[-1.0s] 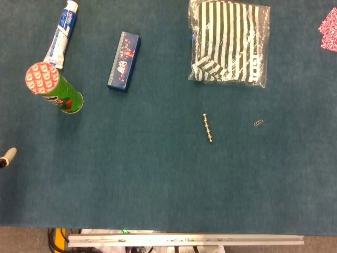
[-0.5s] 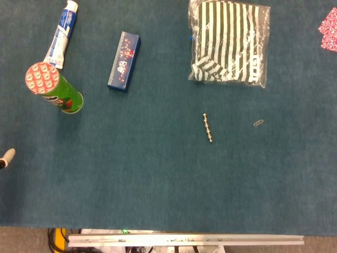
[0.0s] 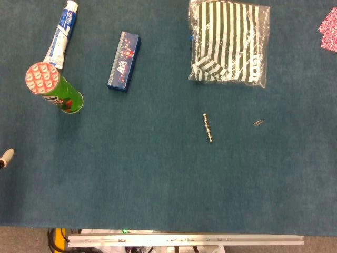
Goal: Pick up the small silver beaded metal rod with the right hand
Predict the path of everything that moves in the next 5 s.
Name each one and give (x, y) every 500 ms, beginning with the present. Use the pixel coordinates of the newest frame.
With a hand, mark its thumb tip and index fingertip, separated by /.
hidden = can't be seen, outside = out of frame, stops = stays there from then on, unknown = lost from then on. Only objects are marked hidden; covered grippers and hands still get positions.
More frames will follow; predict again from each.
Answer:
left robot hand: (12, 150)/(0, 125) (12, 148)/(0, 123) (11, 146)/(0, 121) (9, 144)/(0, 119) (8, 143)/(0, 118) (7, 143)/(0, 118) (7, 143)/(0, 118) (6, 143)/(0, 118) (4, 143)/(0, 118) stops
right robot hand: outside (279, 137)/(269, 123) (256, 136)/(243, 125) (230, 134)/(216, 127) (218, 134)/(205, 130) (213, 133)/(201, 131) (211, 132)/(200, 132) (208, 132)/(200, 131) (206, 132)/(199, 131) stops

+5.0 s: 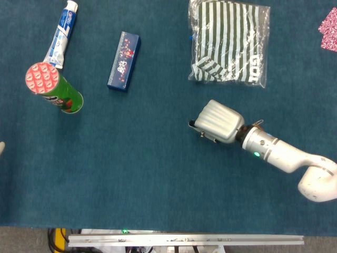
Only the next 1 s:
silver beaded metal rod: (203, 124) (211, 119) (249, 121)
left robot hand: (3, 143)/(0, 118) (6, 142)/(0, 117) (15, 143)/(0, 118)
right robot hand: (204, 130)/(199, 129) (212, 125)/(207, 121) (251, 130)/(246, 125)

